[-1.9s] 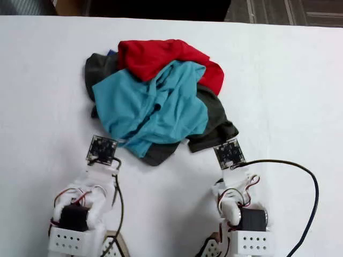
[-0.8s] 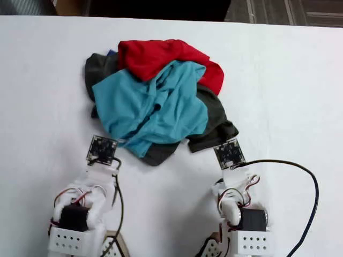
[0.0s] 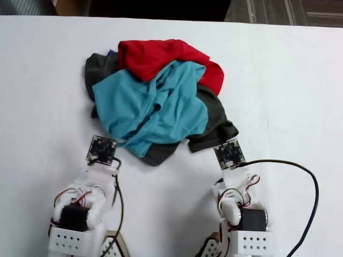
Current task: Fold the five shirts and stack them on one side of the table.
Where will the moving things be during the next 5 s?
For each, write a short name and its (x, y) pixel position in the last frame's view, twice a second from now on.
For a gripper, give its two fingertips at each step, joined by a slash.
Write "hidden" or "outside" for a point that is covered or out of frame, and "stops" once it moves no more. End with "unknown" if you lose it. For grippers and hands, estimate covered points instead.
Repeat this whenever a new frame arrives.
teal shirt: (151, 108) (151, 108) (151, 108) (151, 108) (152, 108) (152, 108) (78, 112) (3, 116) (14, 126) (18, 131) (18, 131)
red shirt: (163, 73) (163, 73) (163, 73) (163, 73) (163, 73) (163, 73) (160, 74) (157, 76) stops
left gripper: (101, 163)/(105, 164) (101, 163)/(105, 164) (65, 132)/(81, 140) (69, 96)/(91, 101) (103, 104)/(120, 108) (136, 111)/(150, 116) outside outside (33, 66)/(64, 67) (78, 91)/(102, 96) (108, 109)/(117, 112)
right gripper: (225, 168)/(230, 166) (233, 155)/(238, 154) (258, 146)/(265, 145) (259, 139)/(266, 138) (260, 146)/(266, 145) (260, 153)/(267, 152) (259, 153)/(265, 151) (257, 152)/(264, 150) (256, 154)/(263, 153) (256, 155)/(263, 154) (256, 158)/(262, 156)

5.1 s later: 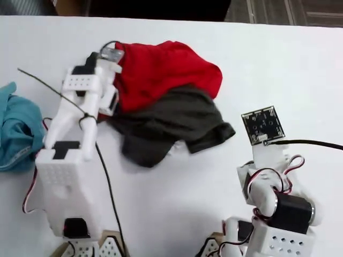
red shirt: (155, 76) (147, 70) (39, 119) (35, 122) (31, 125) (29, 127) (27, 127) (25, 127) stops
dark grey shirt: (158, 112) (134, 115) (36, 187) (31, 195) (26, 202) (23, 206) stops
white printed shirt: (152, 120) (140, 119) (120, 116) (120, 116) (120, 116) (118, 115) (99, 111) (47, 114) (15, 128) (11, 126) (29, 126)
royal blue shirt: (156, 86) (156, 86) (154, 86) (154, 86) (154, 86) (154, 86) (152, 88) (145, 93) stops
left gripper: (108, 109)/(114, 111) (70, 85)/(75, 87) outside outside outside (98, 118)/(129, 131) (86, 114)/(91, 116) outside outside outside (31, 76)/(68, 72)

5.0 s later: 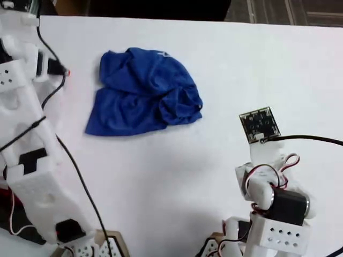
red shirt: (25, 128) (25, 132) (22, 133) (20, 133) (15, 137) (7, 144) (3, 147) stops
dark grey shirt: (21, 206) hidden hidden hidden (15, 218) (15, 222) stops
white printed shirt: (29, 126) (29, 127) (29, 131) (29, 134) (25, 138) (15, 141) (11, 142) stops
royal blue shirt: (144, 94) (144, 94) (144, 94) (144, 94) (144, 94) (144, 94) (144, 94) (144, 94) (145, 94) (133, 92) (138, 130)
left gripper: (31, 76)/(68, 72) outside outside outside (6, 125)/(37, 120) (4, 108)/(36, 103) (42, 104)/(75, 106) (98, 113)/(128, 124) (121, 118)/(127, 121) (102, 84)/(107, 86) (134, 81)/(139, 84)
right gripper: (254, 161)/(260, 160) (254, 161)/(260, 160) (254, 161)/(260, 160) (254, 161)/(260, 160) (253, 161)/(260, 159) (252, 160)/(258, 158) (251, 160)/(258, 158) (251, 160)/(258, 158) (251, 160)/(258, 158) (248, 160)/(255, 158) (247, 162)/(253, 161)

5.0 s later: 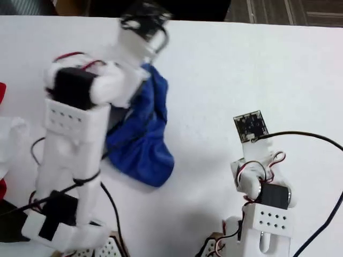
royal blue shirt: (138, 130) (145, 132) (153, 124) (153, 124) (153, 124) (153, 123) (152, 123) (152, 123) (164, 122) (187, 123) (198, 124)
left gripper: (134, 81)/(139, 84) (151, 83)/(160, 91) (108, 78)/(133, 92) (74, 93)/(102, 99) (52, 102)/(81, 104) (43, 108)/(73, 109) (51, 106)/(80, 108) (53, 105)/(82, 108) (78, 102)/(107, 107) (106, 106)/(132, 115) (133, 111)/(156, 123)
right gripper: (247, 162)/(253, 161) (247, 162)/(253, 161) (247, 162)/(253, 161) (190, 172)/(201, 160) (152, 178)/(165, 162) (161, 165)/(165, 161) (172, 146)/(177, 142) (198, 120)/(204, 117) (261, 112)/(267, 111) (287, 109)/(293, 108) (294, 110)/(300, 109)

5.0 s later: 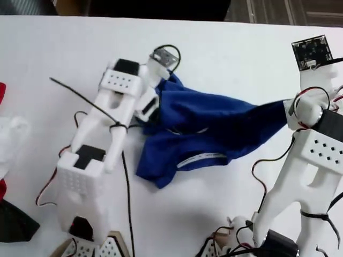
royal blue shirt: (198, 124) (197, 124) (187, 130) (171, 128) (162, 128) stops
left gripper: (133, 111)/(156, 123) (151, 122)/(156, 125) (134, 100)/(139, 103) (113, 105)/(118, 108) (79, 112)/(105, 121) (89, 130)/(115, 145) (101, 119)/(113, 127) (99, 118)/(110, 124) (88, 129)/(109, 140) (98, 135)/(110, 142) (99, 119)/(104, 123)
right gripper: (294, 110)/(300, 109) (294, 110)/(300, 109) (292, 112)/(308, 110) (247, 146)/(260, 141) (236, 146)/(242, 143) stops

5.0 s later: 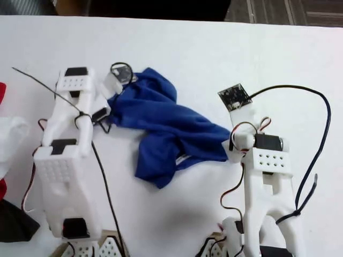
royal blue shirt: (162, 127) (162, 126) (161, 126) (162, 127) (163, 127) (165, 127) (162, 128) (157, 129) (156, 136) (153, 137) (153, 137)
left gripper: (99, 119)/(104, 123) (94, 109)/(100, 112) (96, 115)/(101, 118) (107, 119)/(112, 122) (107, 119)/(112, 122) (107, 119)/(112, 123) (106, 118)/(112, 121) (93, 99)/(99, 102) (87, 116)/(94, 121) (82, 137)/(93, 146) (79, 139)/(90, 147)
right gripper: (236, 146)/(242, 143) (235, 150)/(241, 148) (228, 172)/(241, 169) (225, 162)/(236, 159) (235, 150)/(241, 148) (238, 157)/(246, 155) (245, 151)/(256, 148) (308, 75)/(320, 74) (243, 103)/(258, 99) (200, 106)/(213, 102) (197, 105)/(207, 103)

